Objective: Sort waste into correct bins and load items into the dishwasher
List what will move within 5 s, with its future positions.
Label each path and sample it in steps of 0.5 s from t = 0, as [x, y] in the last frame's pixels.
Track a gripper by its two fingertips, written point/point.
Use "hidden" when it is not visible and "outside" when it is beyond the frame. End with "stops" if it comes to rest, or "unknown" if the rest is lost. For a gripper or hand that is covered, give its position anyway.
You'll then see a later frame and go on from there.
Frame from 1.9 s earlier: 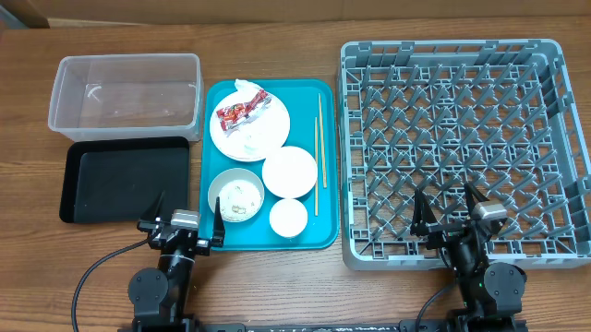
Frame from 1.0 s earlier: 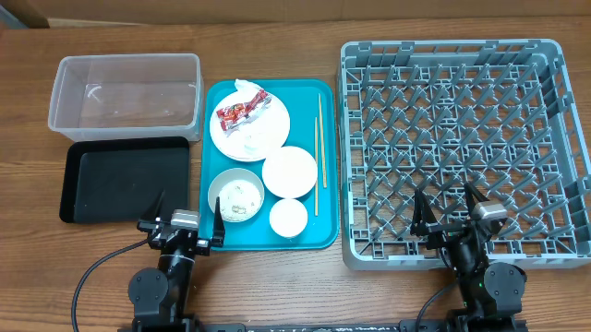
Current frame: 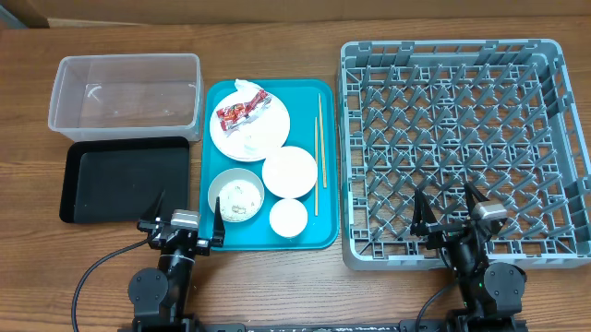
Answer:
robot's left gripper: [166, 191]/[217, 199] [166, 191]/[217, 199] [166, 191]/[217, 199] [166, 191]/[217, 199] [166, 191]/[217, 199] [165, 190]/[216, 198] [161, 187]/[213, 192] [154, 184]/[208, 188] [161, 152]/[215, 161] [180, 100]/[232, 112] [223, 83]/[267, 103]
robot's right gripper: [418, 190]/[464, 183] [418, 190]/[464, 183] [418, 190]/[464, 183] [418, 190]/[464, 183] [418, 190]/[464, 183] [419, 189]/[464, 183] [420, 187]/[467, 180] [429, 184]/[479, 175] [439, 180]/[492, 170] [437, 134]/[491, 131] [410, 120]/[457, 122]

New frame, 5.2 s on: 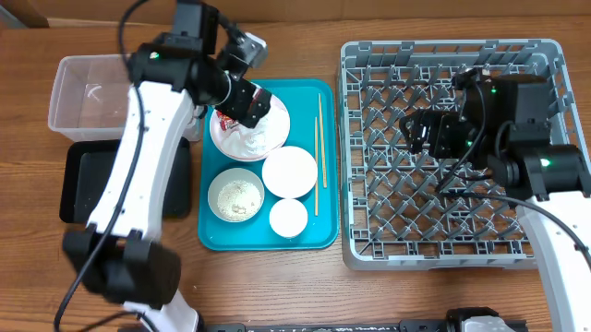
red snack wrapper: [243, 110] [243, 110] [246, 110] [248, 110] [252, 94] [239, 60] [175, 27] [128, 48] [140, 100] stops
crumpled white napkin: [250, 119] [250, 119] [250, 122] [248, 126] [254, 115] [246, 93] [195, 66] [149, 72] [146, 103] [141, 105] [141, 105]
robot's left gripper: [230, 88]/[267, 111] [237, 111]/[265, 135] [246, 123]/[255, 130] [250, 126]/[250, 126] [253, 110]/[253, 111] [252, 101]/[252, 101] [191, 63]/[191, 63] [114, 73]/[114, 73] [115, 107]/[141, 71] [155, 65]/[184, 48] [181, 58]/[219, 52]

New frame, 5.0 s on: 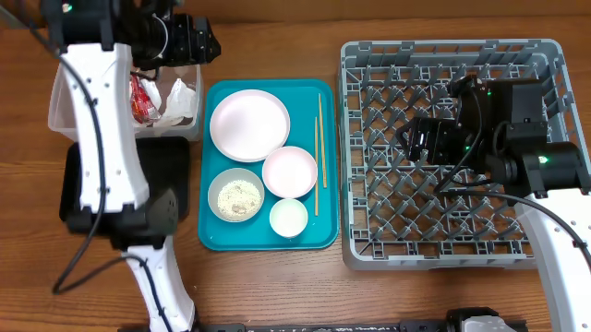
grey bowl: [235, 195] [235, 195] [235, 195] [235, 195] [235, 195] [235, 195] [235, 196] [234, 193] [225, 175] [186, 157] [164, 152]
white rice: [238, 199] [238, 199] [238, 199] [238, 199] [238, 199] [237, 200] [237, 201] [236, 199] [225, 181] [182, 164] [157, 176]
robot's left gripper: [181, 58]/[219, 52] [182, 130]/[220, 124] [214, 161]/[240, 161] [230, 175]/[255, 178] [237, 179]/[260, 183] [245, 191]/[265, 193] [257, 198]/[267, 199] [260, 204]/[260, 204] [261, 172]/[261, 172] [199, 144]/[200, 144] [162, 149]/[162, 149]

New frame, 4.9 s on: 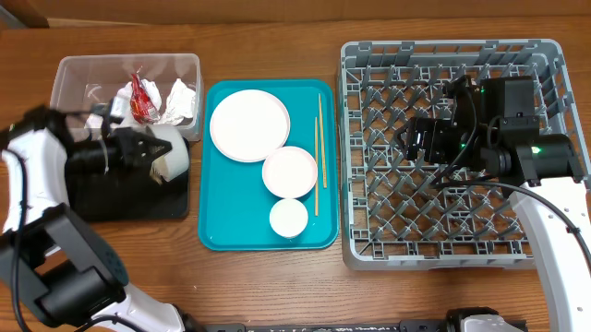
grey bowl: [168, 152] [146, 152] [148, 150] [152, 148] [200, 159] [232, 180] [236, 192] stops
white rice: [159, 172] [148, 193] stops
white cup: [288, 218] [288, 218] [288, 218] [288, 218] [288, 218] [288, 218] [288, 218] [288, 218] [288, 218] [293, 213] [307, 169]
robot's left gripper: [169, 145]/[169, 145] [140, 148]/[140, 148] [135, 142]/[135, 142] [135, 142]/[135, 142] [205, 135]/[205, 135] [258, 186]/[258, 186] [247, 190]/[268, 193] [278, 187]/[297, 195] [278, 207]/[282, 209] [276, 207]/[277, 207] [289, 164]/[289, 164]
robot's right gripper: [396, 136]/[439, 140] [396, 136]/[439, 140] [396, 137]/[439, 141] [396, 137]/[439, 142] [396, 137]/[439, 142] [396, 138]/[439, 142] [396, 138]/[439, 142] [396, 138]/[439, 142] [396, 138]/[439, 142] [393, 138]/[435, 143] [374, 132]/[407, 133]

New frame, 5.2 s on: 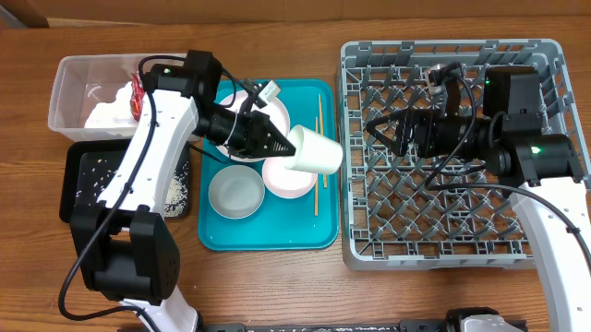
white cup: [313, 151] [313, 128] [304, 111] [311, 115] [312, 115] [331, 120] [354, 125] [375, 154] [385, 205] [380, 221] [379, 219]
robot's left gripper: [295, 151]/[295, 151] [304, 131]/[304, 131] [288, 116]/[288, 116] [295, 119]/[295, 119] [297, 120]/[297, 120] [297, 122]/[296, 117] [273, 117]/[273, 110] [235, 132]/[253, 128] [221, 137]/[242, 133] stops
robot's right gripper: [368, 127]/[396, 125] [353, 122]/[375, 111] [348, 119]/[357, 97] [330, 130]/[332, 105] [322, 129]/[324, 110] [321, 128]/[323, 111] [352, 114]/[359, 108] [386, 152]/[407, 160] [382, 209]/[412, 219] [372, 213]/[402, 223] [358, 206]/[404, 220]

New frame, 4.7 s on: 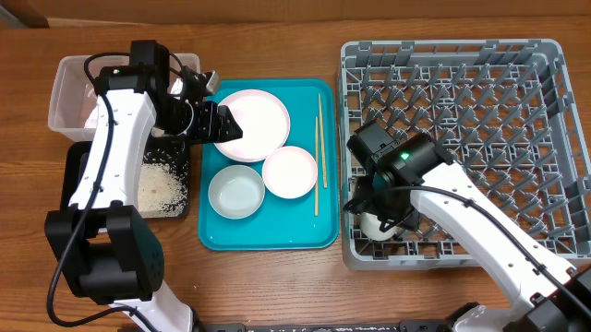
small pink dish: [289, 172] [289, 172] [289, 172] [289, 172] [293, 165] [300, 155] [308, 142] [356, 97] [414, 4] [409, 31] [398, 46]
robot's left gripper: [220, 137]/[242, 134] [220, 137]/[242, 134] [219, 136]/[242, 133] [187, 113]/[217, 111] [167, 115]/[213, 109] stops
robot's right gripper: [363, 209]/[401, 220] [358, 204]/[405, 219] [329, 139]/[374, 151] [309, 149]/[333, 156] [310, 166]/[321, 169] [316, 170]/[316, 171] [340, 149]/[340, 149] [396, 108]/[396, 108] [454, 25]/[454, 25] [424, 44]/[424, 44] [413, 56]/[413, 56]

